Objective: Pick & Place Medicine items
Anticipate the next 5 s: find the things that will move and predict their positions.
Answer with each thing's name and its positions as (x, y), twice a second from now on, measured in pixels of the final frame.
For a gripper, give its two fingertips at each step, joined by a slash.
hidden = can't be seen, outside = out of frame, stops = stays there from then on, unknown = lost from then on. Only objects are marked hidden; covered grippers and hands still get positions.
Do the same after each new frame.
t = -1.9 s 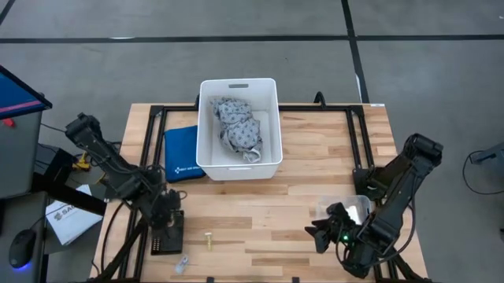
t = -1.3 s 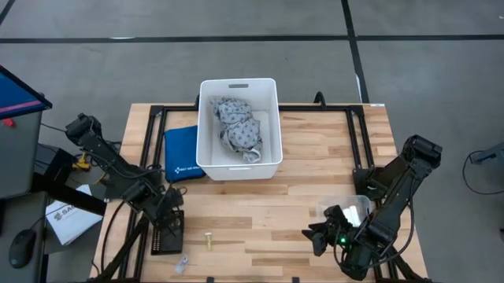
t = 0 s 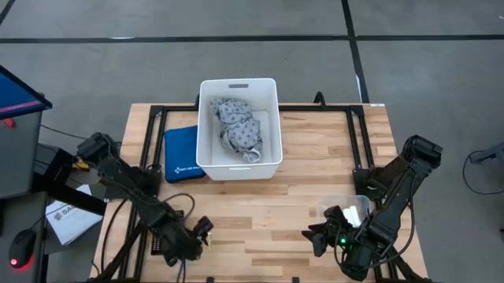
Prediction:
small yellow vial: (209, 241) hidden hidden hidden hidden hidden hidden (165, 242) stops
robot's left gripper: (207, 246)/(197, 255) (210, 247)/(199, 253) (212, 250)/(201, 254) (217, 246)/(207, 250) (214, 248)/(209, 250) (217, 246)/(213, 247) (212, 229)/(209, 232) (170, 237)/(170, 237) (166, 261)/(161, 267) (184, 263)/(174, 265) (180, 271)/(170, 270)

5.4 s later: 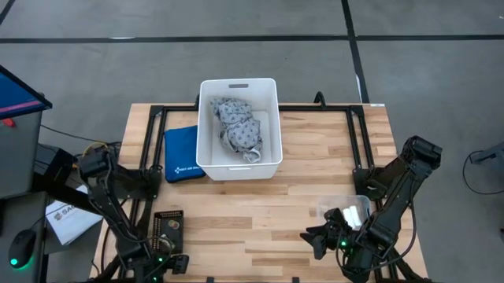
robot's left gripper: (183, 269)/(174, 268) (197, 267)/(187, 267) (202, 268)/(192, 274) (201, 254)/(197, 267) (198, 242)/(196, 255) (199, 247)/(197, 258) (201, 248)/(199, 255) (197, 217)/(197, 224) (174, 219)/(175, 225) (170, 234)/(171, 241) (162, 241)/(162, 248)

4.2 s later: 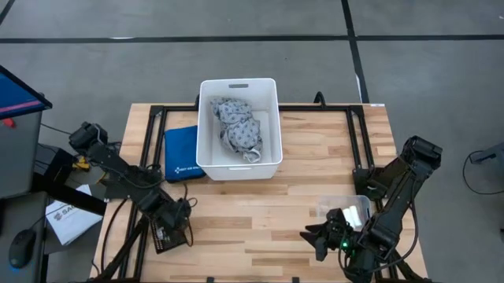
robot's left gripper: (172, 224)/(174, 231) (166, 239)/(166, 246) (164, 240)/(164, 248) (165, 238)/(164, 250) (184, 263)/(180, 267) (230, 227)/(230, 227) (203, 205)/(203, 205) (200, 190)/(200, 190) (205, 176)/(205, 176) (202, 175)/(202, 175) (199, 175)/(199, 175)
robot's right gripper: (300, 233)/(305, 228) (300, 234)/(305, 228) (300, 234)/(305, 229) (299, 234)/(304, 228) (299, 234)/(304, 228) (297, 231)/(301, 225) (289, 223)/(294, 218) (282, 220)/(287, 215) (281, 221)/(286, 215) (283, 225)/(287, 220) (285, 228)/(289, 222)

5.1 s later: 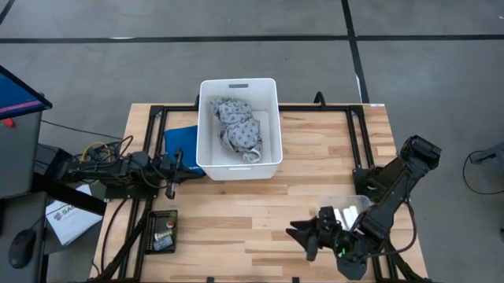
robot's right gripper: (285, 229)/(290, 223) (284, 233)/(288, 225) (247, 223)/(245, 211) (265, 234)/(259, 222) (301, 217)/(295, 205) (308, 197)/(304, 186) (310, 187)/(307, 177) (316, 186)/(314, 175) (318, 181)/(316, 170) stops

